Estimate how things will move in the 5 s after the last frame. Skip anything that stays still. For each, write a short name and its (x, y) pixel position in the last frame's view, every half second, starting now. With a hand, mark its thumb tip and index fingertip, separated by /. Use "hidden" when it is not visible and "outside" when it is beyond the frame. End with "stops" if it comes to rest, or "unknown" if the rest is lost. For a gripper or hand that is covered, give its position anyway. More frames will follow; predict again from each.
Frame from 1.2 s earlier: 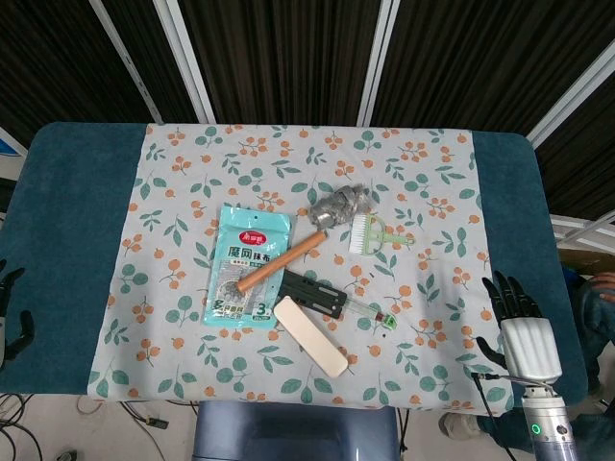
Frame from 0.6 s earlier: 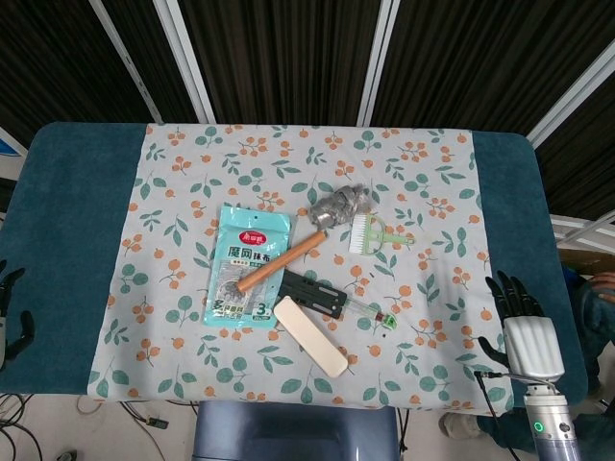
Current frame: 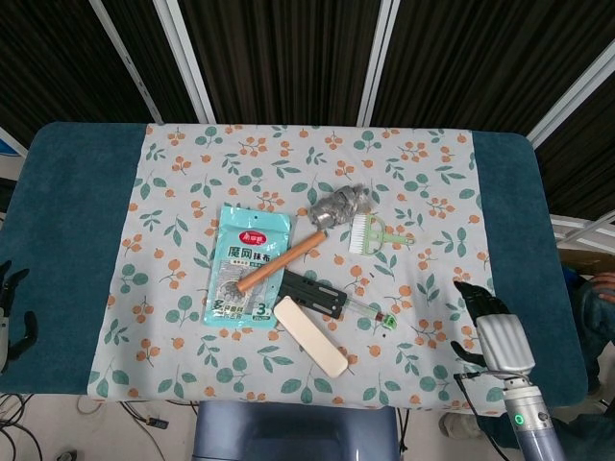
chopsticks in clear and green wrapper: (347, 302) (347, 302) (347, 302) (347, 302) (347, 302) (347, 302) (347, 302) (347, 302) (348, 301) (355, 296) (373, 287)
right robot hand: (453, 342)/(455, 281) (409, 327)/(405, 281) (373, 326)/(369, 292) (360, 321)/(356, 294) (359, 317)/(356, 293) (360, 314)/(357, 296) (362, 316)/(359, 298) (365, 317)/(362, 301) (369, 316)/(366, 302) (379, 311)/(378, 299) (404, 297)/(405, 286)

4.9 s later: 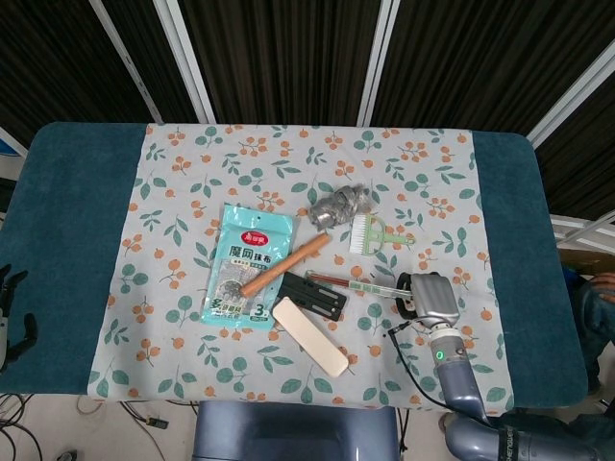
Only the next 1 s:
chopsticks in clear and green wrapper: (366, 287) (407, 273) (433, 235)
right robot hand: (398, 299)/(399, 287) (433, 280)/(435, 269) (456, 242)/(459, 230)

